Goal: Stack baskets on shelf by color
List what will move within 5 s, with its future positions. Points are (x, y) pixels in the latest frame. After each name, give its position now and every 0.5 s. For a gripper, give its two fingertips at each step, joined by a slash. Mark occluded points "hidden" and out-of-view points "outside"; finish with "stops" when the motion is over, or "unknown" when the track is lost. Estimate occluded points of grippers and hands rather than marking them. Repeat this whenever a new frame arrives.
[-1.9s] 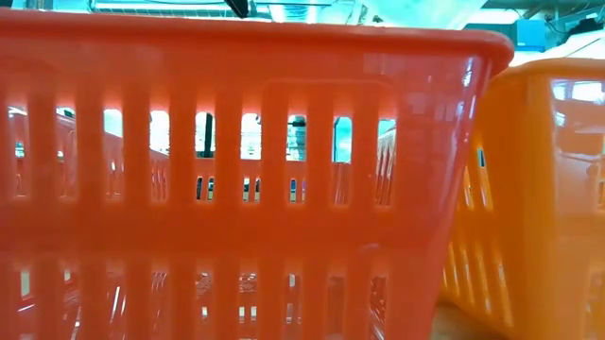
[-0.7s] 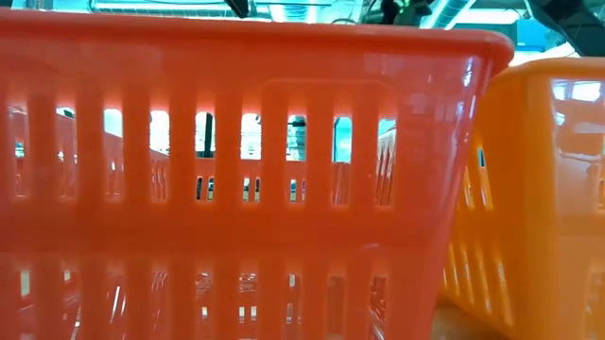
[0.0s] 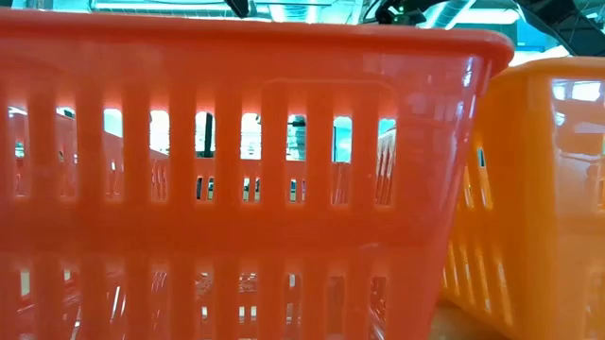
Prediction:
right gripper: (399, 118)/(418, 118) (399, 120)/(418, 120) (409, 126)/(428, 126) (424, 127)/(443, 127) (429, 127)/(448, 127) (427, 130)/(446, 130) (416, 137)/(435, 137) (413, 132)/(432, 132) (411, 127)/(430, 127) (411, 127)/(430, 127) (406, 132)/(425, 132)

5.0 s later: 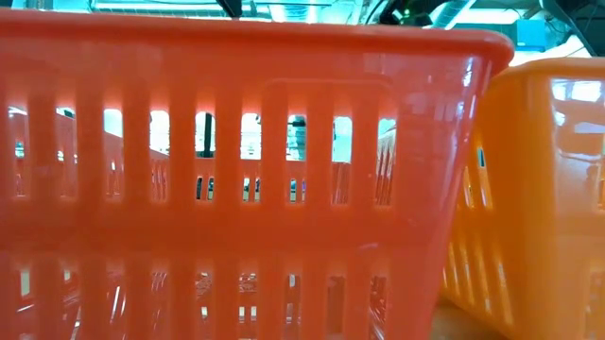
right gripper: (406, 132)/(425, 132) (401, 136)/(420, 136) (397, 137)/(416, 137) (397, 133)/(416, 133) (374, 117)/(401, 117) (369, 111)/(397, 111) (372, 109)/(400, 109) (380, 109)/(406, 109) (389, 109)/(413, 109) (411, 104)/(435, 104) (482, 80)/(506, 80)

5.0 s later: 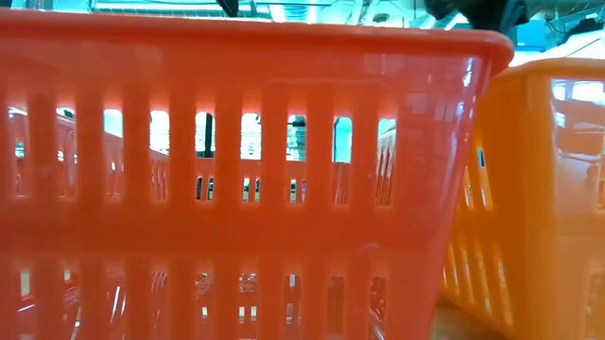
red plastic basket: (232, 179) (232, 179) (232, 179) (232, 179) (215, 179) (145, 176) (128, 179) stops
orange plastic basket: (531, 198) (531, 198) (531, 198) (531, 198) (523, 192) (462, 154) (353, 80) (365, 2) (364, 4) (351, 3) (346, 2)
right gripper: (482, 80)/(506, 80) (449, 80)/(477, 80) (444, 104)/(492, 104) (447, 133)/(493, 132) (470, 185)/(493, 181) (430, 141)/(451, 139) (393, 100)/(401, 93) outside outside outside outside

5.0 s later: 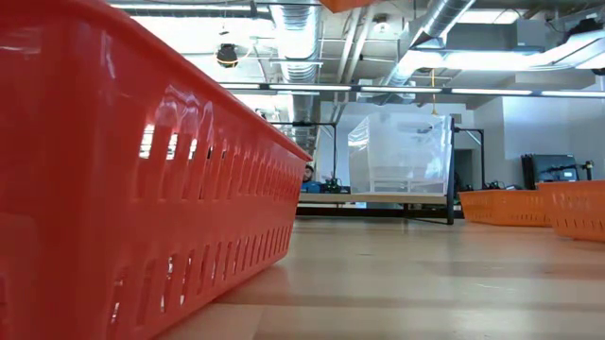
orange plastic basket: (346, 2) (352, 2) (348, 4) (339, 4) (331, 4) (325, 4) (321, 7) (310, 12) (316, 63) (329, 67) (332, 71)
left gripper: outside outside outside outside outside outside outside (295, 43)/(307, 9) (302, 98)/(313, 64) (311, 96)/(319, 74) (311, 95)/(316, 83)

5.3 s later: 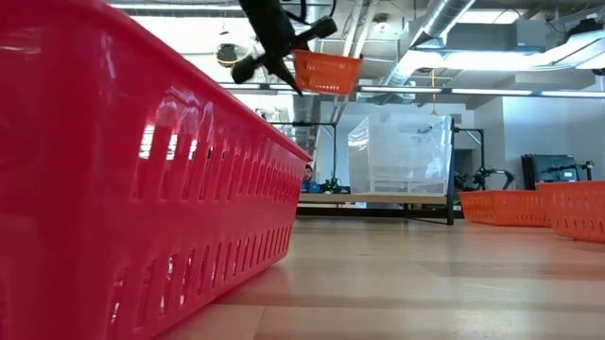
orange plastic basket: (326, 73) (329, 106) (324, 139) (327, 163) (330, 172) stops
clear plastic bin: (401, 154) (401, 154) (401, 154) (403, 154) (407, 154) stops
left gripper: (302, 95)/(307, 87) (304, 130)/(309, 123) (299, 158)/(305, 151) (301, 176)/(306, 171) (301, 174)/(311, 171) (298, 159)/(317, 161) (295, 144)/(322, 151) (321, 69)/(341, 63) outside (320, 8)/(325, 6) (320, 9)/(328, 4)
right gripper: outside outside outside outside outside outside outside outside (546, 36)/(553, 33) (536, 73)/(542, 70) (515, 119)/(521, 116)

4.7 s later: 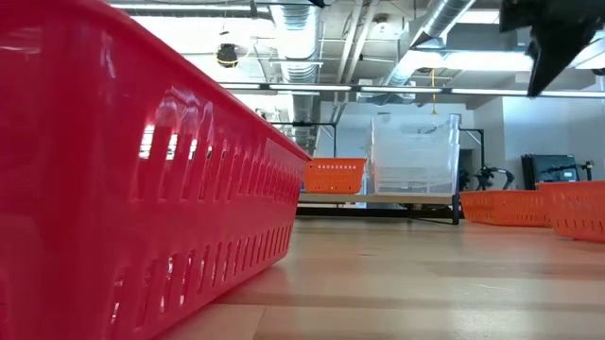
orange plastic basket: (510, 207) (510, 207) (510, 207) (510, 207) (510, 207) (509, 207) (507, 207) (507, 206) (507, 206) (505, 176) (502, 127)
clear plastic bin: (414, 155) (409, 155) (404, 155) stops
right gripper: (528, 97)/(535, 95) (506, 133)/(511, 130) (484, 170)/(488, 165) (491, 184)/(495, 179) (527, 194)/(532, 191) (528, 200)/(534, 196) (530, 201)/(538, 198) (526, 199)/(533, 197) (522, 197)/(528, 196) (518, 160)/(525, 159) (514, 100)/(522, 99)

